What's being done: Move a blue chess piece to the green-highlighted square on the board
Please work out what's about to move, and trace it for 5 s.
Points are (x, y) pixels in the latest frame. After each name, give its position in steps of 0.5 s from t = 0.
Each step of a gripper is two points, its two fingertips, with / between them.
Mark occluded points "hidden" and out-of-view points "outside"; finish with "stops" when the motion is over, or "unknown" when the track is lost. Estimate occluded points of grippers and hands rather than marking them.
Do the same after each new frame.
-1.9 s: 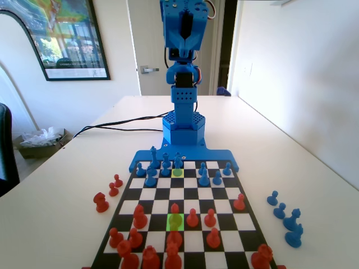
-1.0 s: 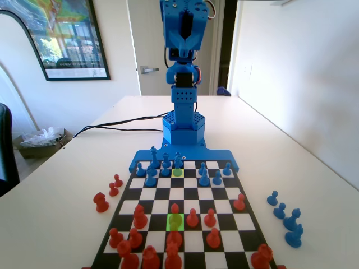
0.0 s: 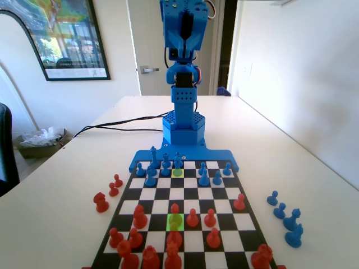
gripper: (180, 71)/(183, 72) (182, 73)/(183, 73) (187, 59)/(187, 59) (177, 108)/(179, 108) (167, 156)/(170, 156) (170, 187)/(175, 187) (183, 191)/(190, 191) (172, 207)/(180, 208) (166, 218)/(174, 219) (171, 221)/(179, 222) (173, 225)/(182, 225)

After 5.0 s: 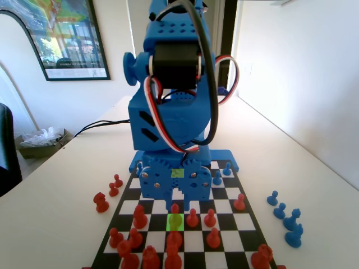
red chess bishop: (175, 217) (175, 217) (174, 216) (174, 216) (174, 214) (171, 202) (167, 190) (148, 169) (107, 149) (85, 149) (94, 164)
gripper: (173, 225)/(182, 225) (165, 224)/(173, 225) (166, 226)/(175, 226) (169, 228)/(177, 228) (173, 227)/(180, 227) (172, 228)/(175, 228) (172, 209)/(175, 209) (143, 175)/(145, 176) (99, 154)/(101, 155) (85, 163)/(86, 164) (94, 173)/(95, 174)

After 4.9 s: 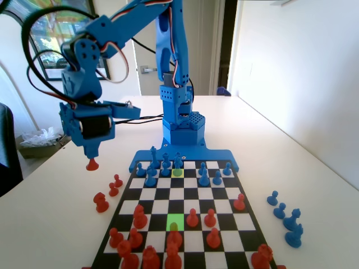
red chess bishop: (92, 161) (103, 174) (108, 177) (106, 177) (104, 177) (108, 178) stops
gripper: (90, 171)/(91, 172) (101, 182)/(102, 183) (104, 183)/(105, 184) (106, 182)/(107, 183) (101, 184)/(103, 185) (103, 187)/(104, 188) (107, 188)/(108, 189) (109, 185)/(113, 189) (103, 176)/(106, 179) (105, 167)/(107, 168) (130, 159)/(131, 159)

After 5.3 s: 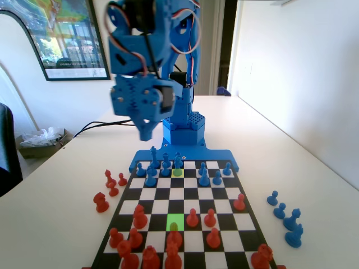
gripper: (149, 157)/(150, 157) (174, 159)/(176, 159) (173, 159)/(175, 159) (180, 159)/(181, 159) (187, 165)/(187, 165) (186, 161)/(187, 159) (186, 155)/(187, 151) (183, 159)/(185, 156) (179, 164)/(181, 160) (177, 170)/(180, 166) (177, 178)/(179, 174)

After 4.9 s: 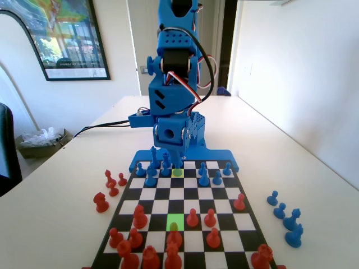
blue chess queen: (177, 168) (177, 168) (179, 169) (179, 168) (180, 167) (179, 184) (171, 201) (171, 202) (171, 205) (172, 212) (175, 214)
gripper: (177, 177)/(179, 173) (179, 178)/(182, 174) (179, 179)/(180, 177) (180, 171)/(181, 169) (180, 179)/(181, 177) (176, 202)/(180, 200) (166, 220)/(171, 218) (167, 213)/(171, 212) (167, 218)/(172, 217) (167, 227)/(171, 227) (171, 229)/(176, 228)

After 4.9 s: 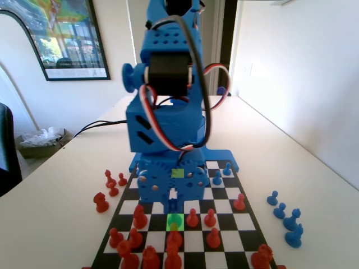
gripper: (171, 229)/(175, 229) (172, 225)/(176, 224) (171, 226)/(176, 226) (171, 227)/(183, 226) (172, 219)/(184, 218) (175, 204)/(178, 204) (183, 157)/(184, 157) (183, 99)/(184, 99) (179, 74)/(180, 74) (177, 80)/(178, 80) (176, 75)/(176, 75)

